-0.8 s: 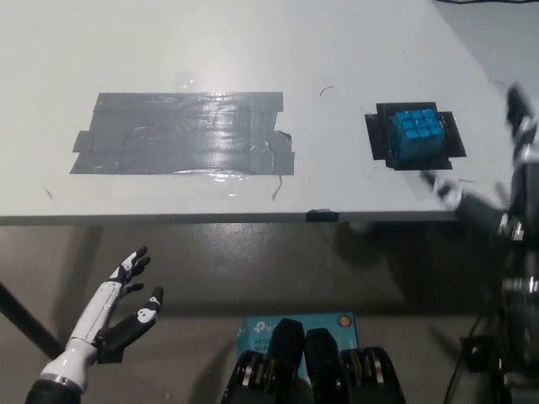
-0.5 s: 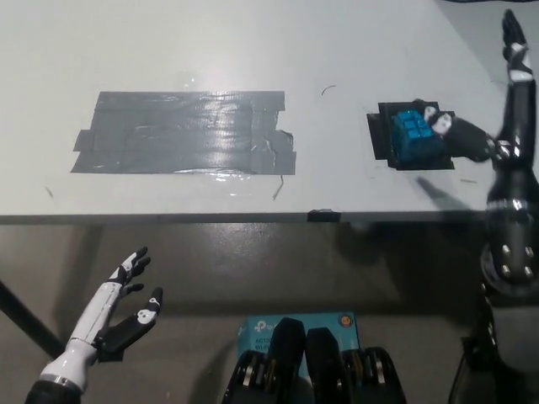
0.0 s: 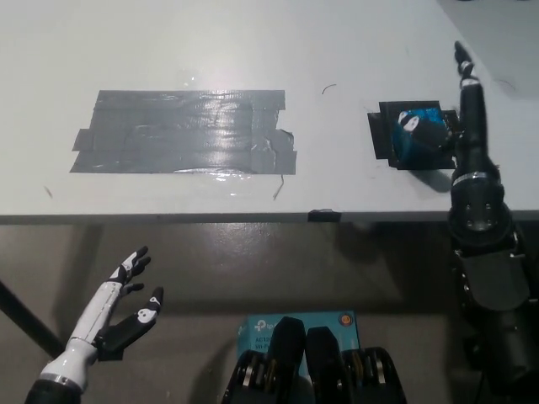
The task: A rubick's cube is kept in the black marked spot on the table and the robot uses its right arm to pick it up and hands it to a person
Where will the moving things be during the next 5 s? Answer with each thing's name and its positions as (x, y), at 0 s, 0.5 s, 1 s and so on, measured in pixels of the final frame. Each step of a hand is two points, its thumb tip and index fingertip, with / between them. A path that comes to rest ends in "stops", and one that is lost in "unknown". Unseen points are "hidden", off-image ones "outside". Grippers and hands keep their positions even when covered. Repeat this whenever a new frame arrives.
blue Rubik's cube: (418, 136) (418, 136) (419, 131) (421, 127) (424, 123) (423, 106) (431, 64) hidden (332, 54) hidden hidden
left robot hand: (160, 288)/(147, 247) (160, 287)/(147, 246) (161, 282)/(147, 241) (162, 277)/(148, 236) (163, 274)/(149, 234) (164, 274)/(150, 233) (164, 274)/(150, 233) (164, 268)/(153, 228) (164, 266)/(154, 225) stops
right robot hand: (400, 115)/(457, 42) (392, 144)/(446, 83) (395, 134)/(431, 89) (399, 122)/(421, 93) (405, 106)/(427, 89) (407, 90)/(434, 66) (404, 30)/(431, 10) (356, 12)/(378, 4) (308, 44)/(341, 12) (304, 55)/(347, 7) (320, 58)/(369, 0)
human hand: outside outside outside outside outside outside (316, 21)/(339, 49) (290, 46)/(322, 94) (299, 39)/(311, 87) outside outside

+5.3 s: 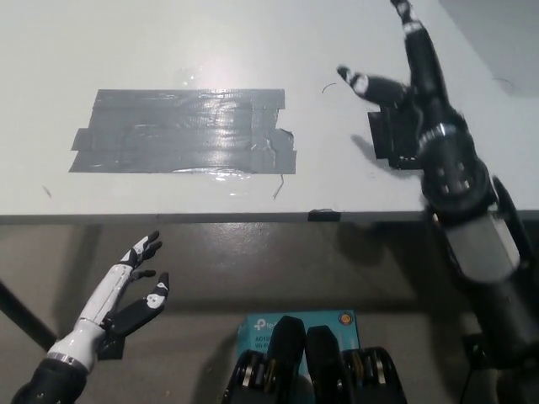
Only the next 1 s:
left robot hand: (166, 273)/(157, 232) (169, 283)/(157, 243) (162, 288)/(156, 257)
right robot hand: (339, 69)/(390, 0) (392, 210)/(443, 119) (409, 293)/(454, 207)

